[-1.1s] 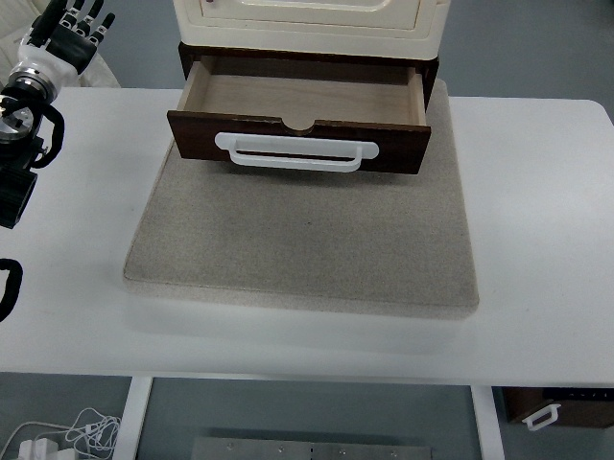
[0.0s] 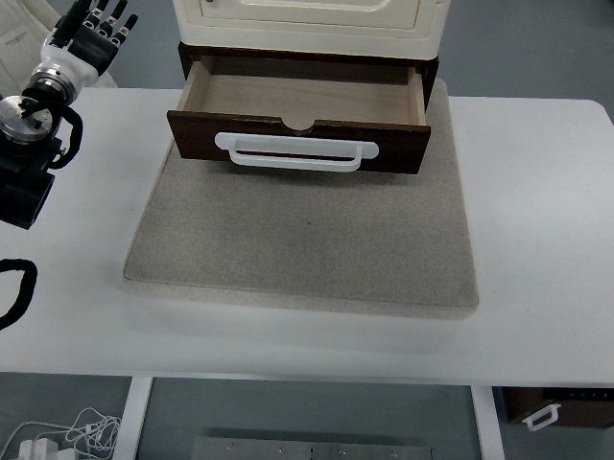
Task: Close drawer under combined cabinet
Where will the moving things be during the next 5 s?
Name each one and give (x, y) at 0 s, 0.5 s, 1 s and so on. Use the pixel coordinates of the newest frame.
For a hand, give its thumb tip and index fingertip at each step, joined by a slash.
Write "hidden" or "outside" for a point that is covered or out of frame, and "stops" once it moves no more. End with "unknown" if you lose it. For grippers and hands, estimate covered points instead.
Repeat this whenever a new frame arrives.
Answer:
black and white robot hand: (85, 0)/(105, 0) (100, 2)/(119, 0) outside outside outside outside (345, 157)/(415, 50) (297, 257)/(371, 184) (289, 272)/(350, 214) (288, 255)/(341, 200) (283, 232)/(329, 178)

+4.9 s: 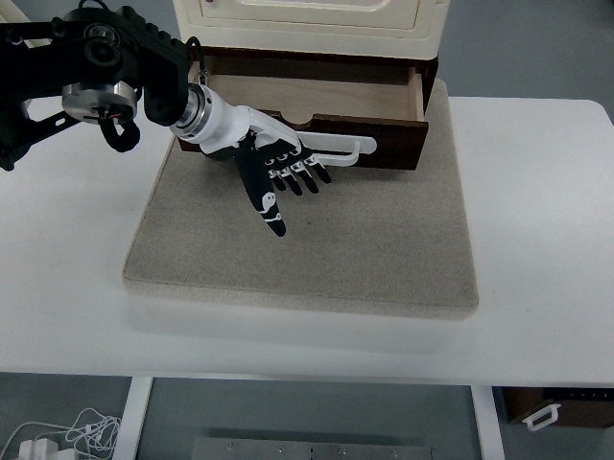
dark wooden drawer with white handle: (299, 112) (301, 101) (303, 94) (304, 87) (305, 84) stops
black and white robot hand: (282, 235)/(329, 181) (287, 216)/(329, 164) (291, 197)/(326, 144) (296, 178)/(322, 125) (294, 168)/(319, 117) (293, 157)/(316, 108) (303, 155)/(327, 99) (373, 105)/(416, 33) outside outside outside

